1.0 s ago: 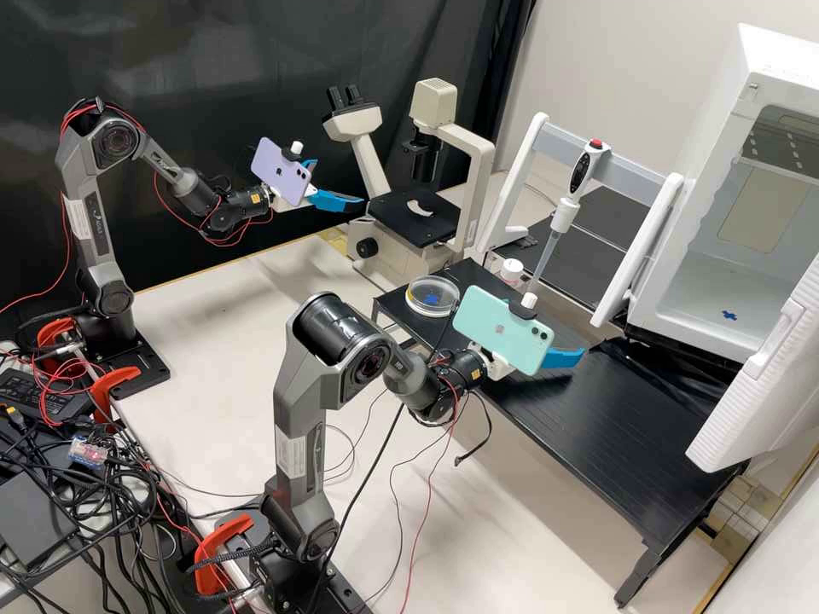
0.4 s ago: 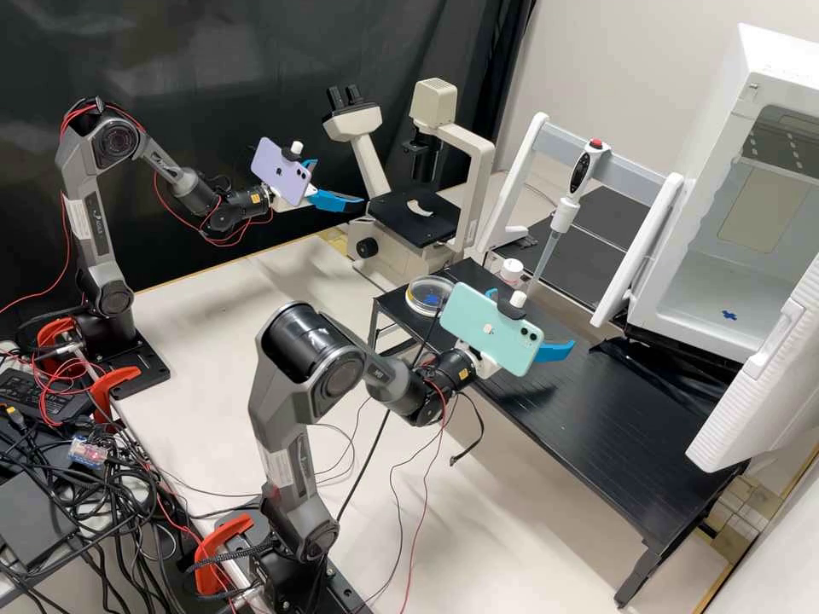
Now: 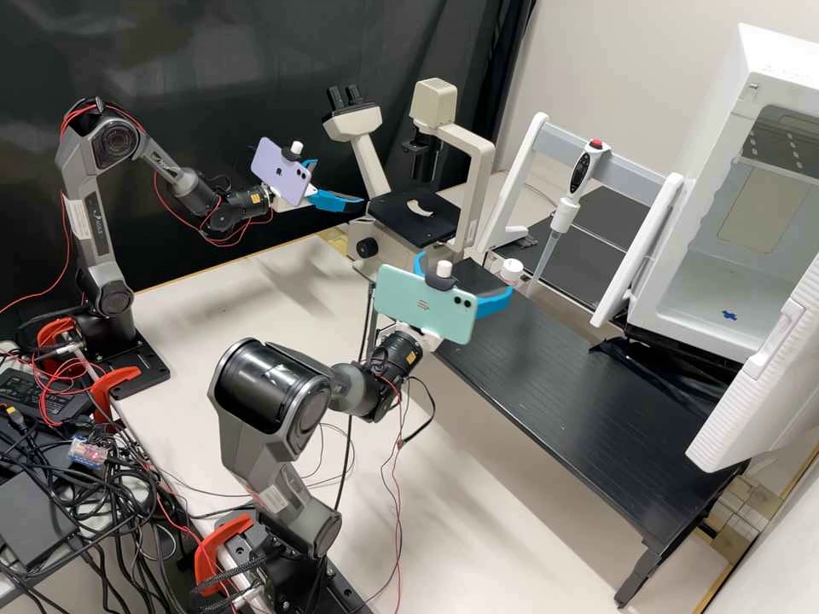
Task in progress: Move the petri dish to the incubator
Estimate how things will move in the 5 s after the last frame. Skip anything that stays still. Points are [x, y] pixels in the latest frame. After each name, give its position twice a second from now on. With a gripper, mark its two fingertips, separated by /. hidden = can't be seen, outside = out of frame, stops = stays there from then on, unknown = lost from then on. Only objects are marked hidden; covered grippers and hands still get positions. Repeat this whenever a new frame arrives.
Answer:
clear petri dish: [433, 296] [433, 296] [433, 296] [433, 296] [433, 296] [445, 303] [512, 329] [620, 347] [689, 335] [723, 321] [735, 316]
robot's right gripper: [513, 293]/[437, 258] [472, 294]/[397, 271] [459, 304]/[417, 290] [456, 302]/[414, 288] [459, 304]/[418, 289] [461, 304]/[419, 289] [532, 341]/[492, 313] [645, 368]/[604, 329] [728, 360]/[688, 319] [756, 344]/[718, 305] [769, 333]/[730, 296]

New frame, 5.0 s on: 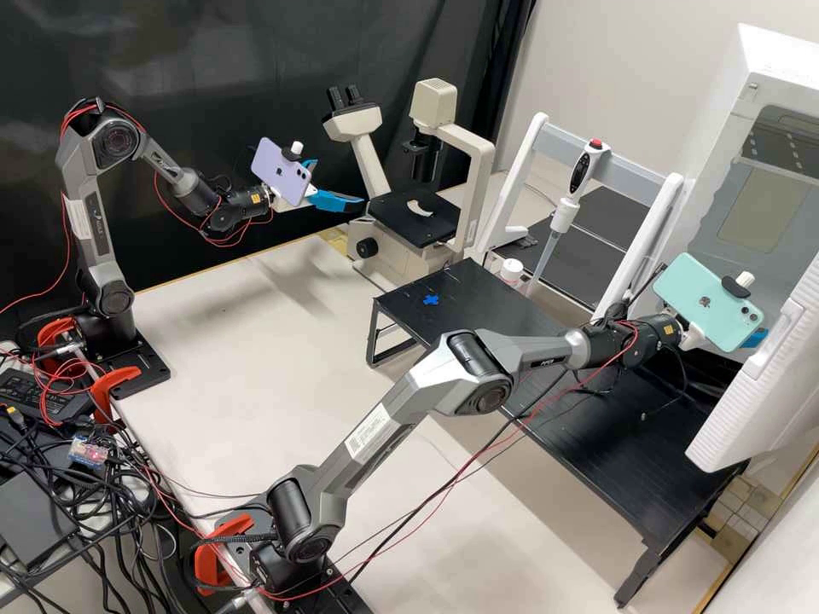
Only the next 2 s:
robot's right gripper: [769, 333]/[730, 296] [776, 357]/[709, 297] [770, 379]/[703, 311] [746, 411]/[677, 336] [663, 352]/[588, 286]

